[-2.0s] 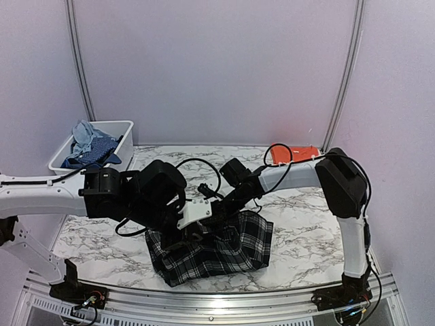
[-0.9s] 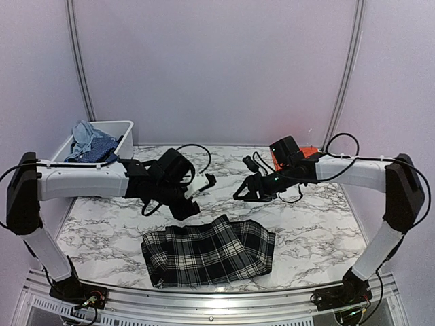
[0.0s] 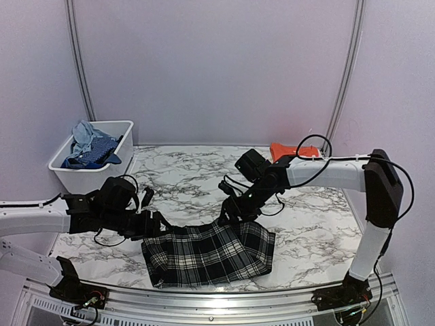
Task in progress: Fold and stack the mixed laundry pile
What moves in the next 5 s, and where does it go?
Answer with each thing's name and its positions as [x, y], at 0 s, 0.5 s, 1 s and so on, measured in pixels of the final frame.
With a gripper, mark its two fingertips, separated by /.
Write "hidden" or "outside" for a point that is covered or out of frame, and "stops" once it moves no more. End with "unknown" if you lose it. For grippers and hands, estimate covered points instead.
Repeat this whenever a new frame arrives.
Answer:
black and white plaid garment: [207, 253] [209, 253] [213, 251] [211, 249] [213, 248] [216, 243] [220, 232] [217, 221] stops
robot's left gripper: [156, 233]/[173, 230] [162, 233]/[178, 229] [162, 234]/[178, 232] [174, 231]/[191, 230] [186, 234]/[198, 232] [197, 223]/[197, 223] [200, 219]/[200, 219] [180, 207]/[198, 207] [175, 167]/[197, 167] [195, 222]/[211, 216] [185, 201]/[203, 201]
robot's right gripper: [219, 225]/[231, 224] [234, 226]/[234, 226] [235, 234]/[235, 234] [236, 226]/[236, 226] [240, 232]/[240, 232] [242, 219]/[242, 219] [243, 218]/[243, 218] [237, 202]/[248, 200] [230, 169]/[248, 167] [221, 218]/[233, 222] [230, 196]/[241, 201]

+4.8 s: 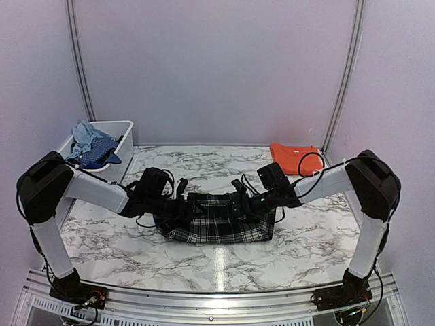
black and white plaid garment: [217, 220] [217, 219] [217, 219] [217, 219] [217, 221] [209, 228] [204, 235] [209, 232] [223, 199] [244, 164] [263, 150]
robot's left gripper: [191, 218]/[205, 212] [203, 199]/[218, 213] [237, 229]/[240, 244] [241, 242]/[241, 243] [242, 238]/[242, 238] [239, 244]/[239, 244] [236, 249]/[236, 249] [195, 232]/[205, 240] [170, 222]/[191, 228] [166, 218]/[189, 225] [164, 214]/[186, 222]
robot's right gripper: [221, 214]/[232, 219] [255, 203]/[267, 211] [270, 231]/[283, 244] [255, 220]/[268, 234] [256, 231]/[267, 246] [237, 225]/[245, 242] [231, 238]/[232, 239] [244, 237]/[245, 238] [251, 188]/[252, 188] [269, 156]/[271, 156] [288, 134]/[290, 134]

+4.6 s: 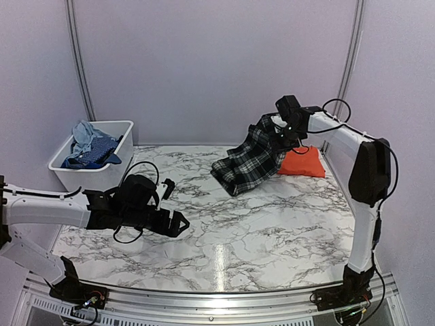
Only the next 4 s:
black and white plaid garment: [251, 158] [265, 149] [279, 140] [287, 152] [293, 156] stops
robot's left gripper: [166, 218]/[188, 225] [163, 214]/[186, 222] [162, 216]/[185, 224] [162, 217]/[185, 226] [160, 220]/[183, 229] [162, 215]/[185, 223] [161, 199]/[184, 202] [153, 187]/[175, 183] [144, 176]/[167, 172]
robot's right gripper: [274, 151]/[275, 150] [288, 133]/[290, 133] [296, 133]/[297, 133] [309, 147]/[310, 147] [312, 153]/[329, 151] [317, 131]/[332, 132] [304, 160]/[316, 164] [309, 141]/[326, 149] [288, 152]/[305, 157]

